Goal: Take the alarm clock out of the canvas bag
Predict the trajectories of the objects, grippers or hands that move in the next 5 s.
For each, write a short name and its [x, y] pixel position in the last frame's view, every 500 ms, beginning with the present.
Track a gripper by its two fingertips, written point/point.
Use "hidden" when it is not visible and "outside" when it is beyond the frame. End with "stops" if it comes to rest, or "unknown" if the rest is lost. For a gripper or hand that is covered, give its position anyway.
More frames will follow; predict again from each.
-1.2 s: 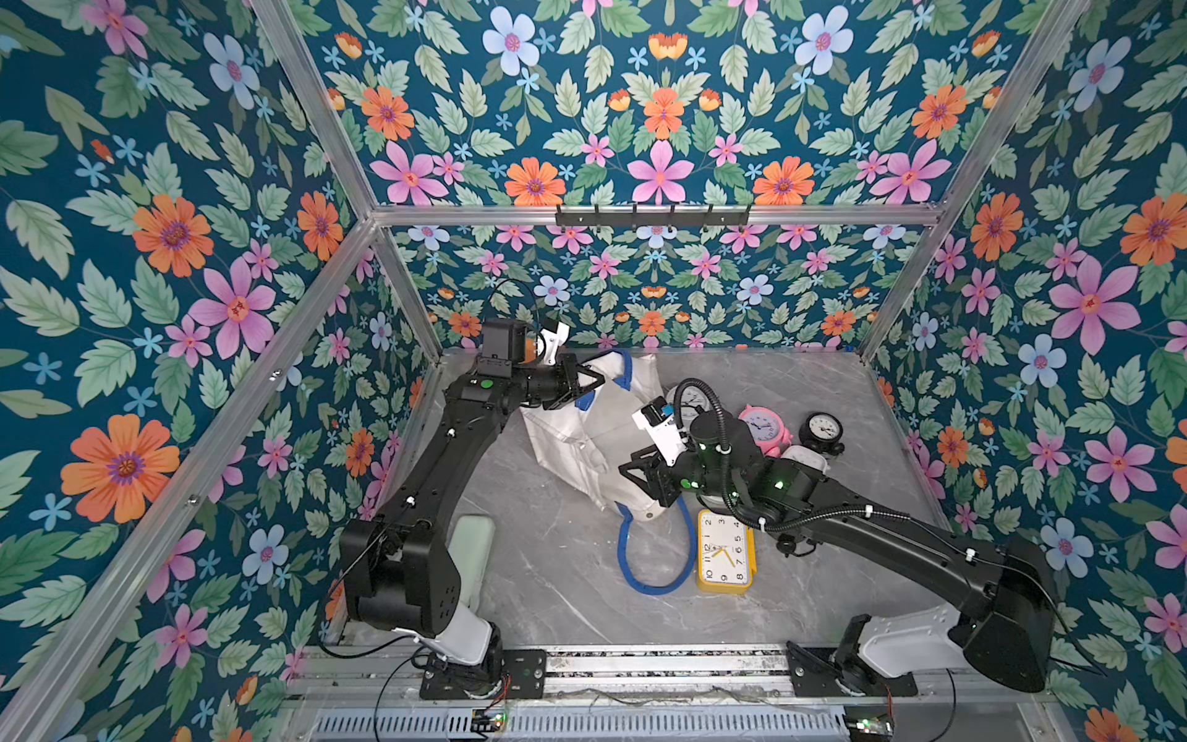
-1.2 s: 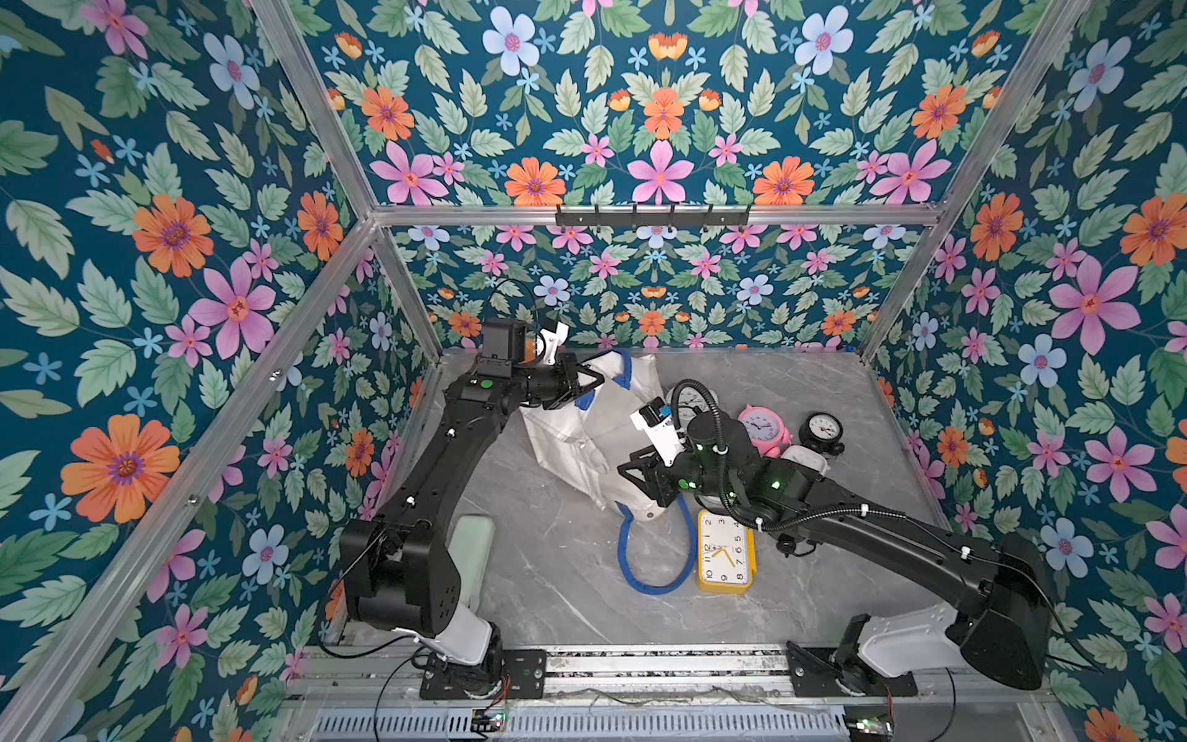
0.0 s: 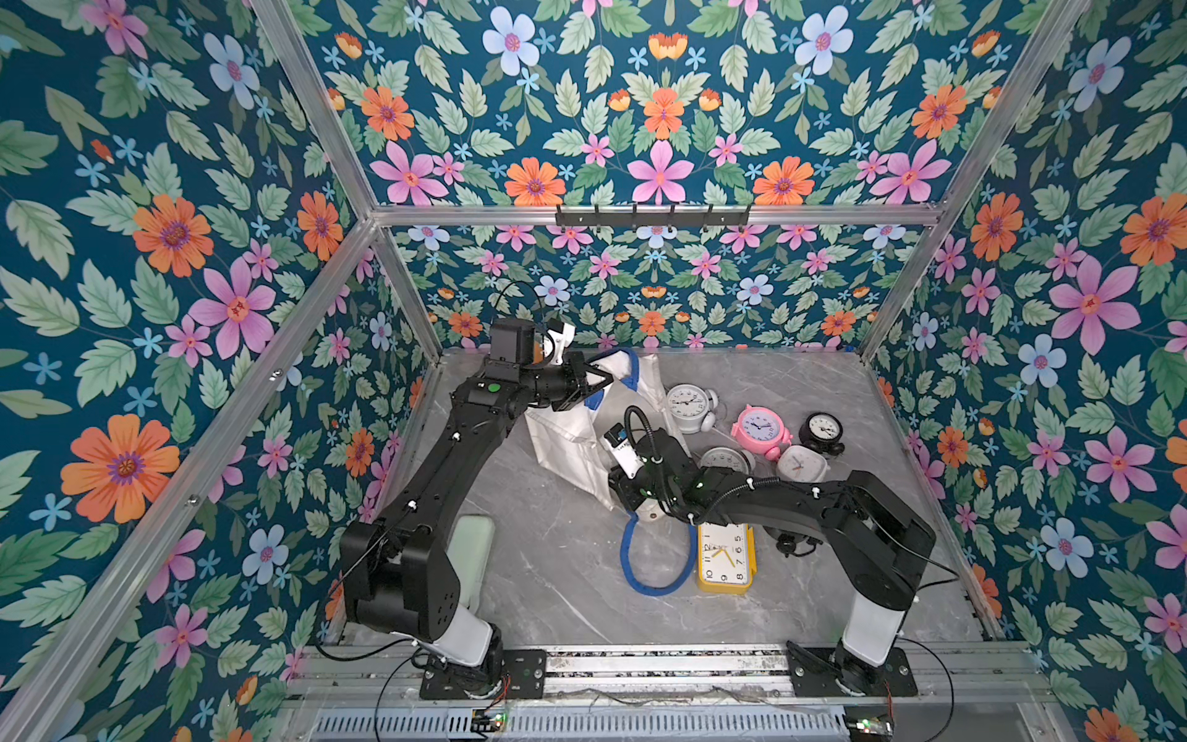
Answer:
white canvas bag with blue handles: [603, 440] [603, 440] [603, 440] [601, 440] [599, 440] [603, 438] [599, 428] [587, 417] [570, 413] [563, 415] [559, 419]
small white twin-bell alarm clock: hidden hidden hidden hidden [612, 440] [649, 443] [680, 440] [691, 446] [676, 466] [655, 483] [634, 498]
robot's left gripper: [612, 378]/[612, 378] [613, 380]/[613, 380] [612, 380]/[612, 380] [610, 382]/[610, 382] [605, 381]/[605, 381] [607, 378]/[607, 378] [593, 366]/[593, 366] [540, 371]/[540, 371] [501, 382]/[504, 373] [476, 412]/[484, 403] [480, 414]/[487, 407]
robot's right gripper: [605, 478]/[613, 471] [614, 470]/[626, 462] [609, 472]/[616, 467] [613, 469]/[614, 468] [624, 458]/[625, 456] [674, 454]/[675, 453] [729, 449]/[731, 447] [717, 462]/[718, 460] [702, 478]/[703, 477] [669, 491]/[670, 491] [654, 505]/[655, 505]

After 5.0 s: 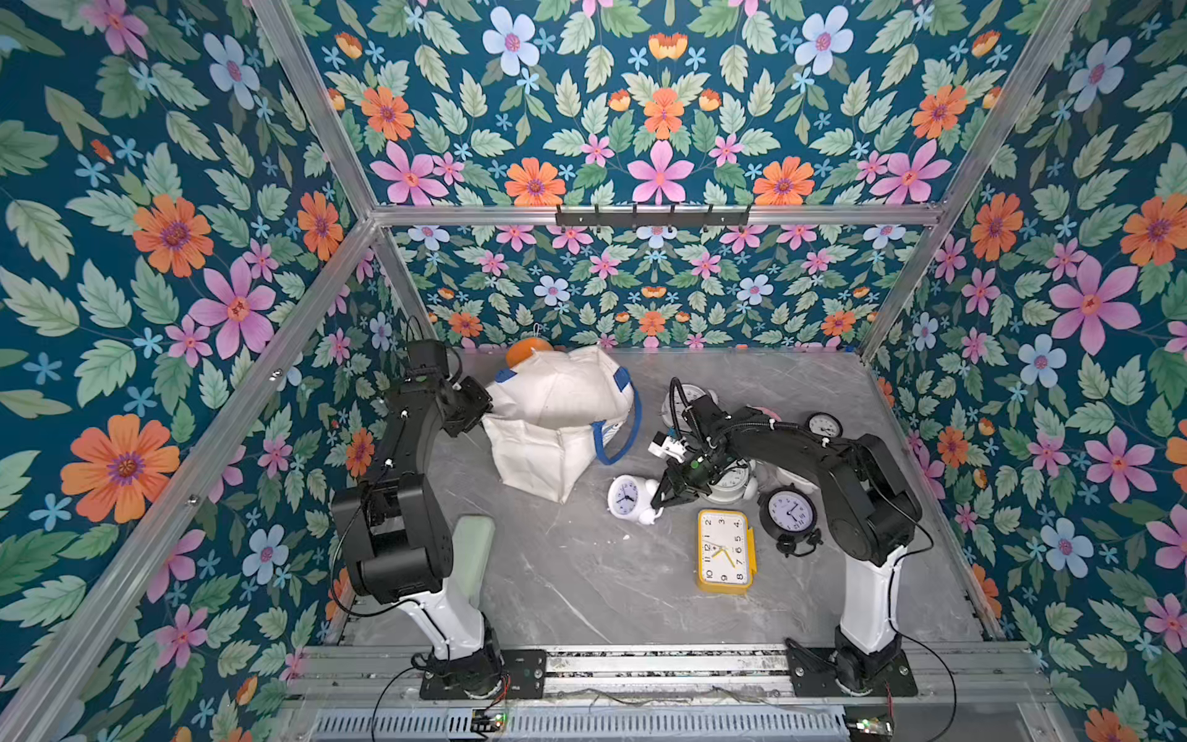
robot's left gripper: [482, 415]/[489, 408] [520, 416]/[526, 409] [516, 410]/[525, 400] [483, 401]/[496, 390] [444, 382]/[469, 364] [415, 410]/[445, 390] [397, 482]/[429, 456] [424, 477]/[460, 459] [444, 464]/[480, 452] [458, 455]/[500, 446] [457, 456]/[499, 446]
robot's right gripper: [653, 505]/[654, 506] [653, 510]/[655, 510] [657, 508]/[663, 509] [664, 508]/[672, 510] [667, 502]/[677, 504] [687, 456]/[700, 454] [766, 421]/[805, 428] [808, 436]/[854, 449] [808, 435]/[854, 445] [798, 449]/[843, 456] [789, 452]/[832, 457]

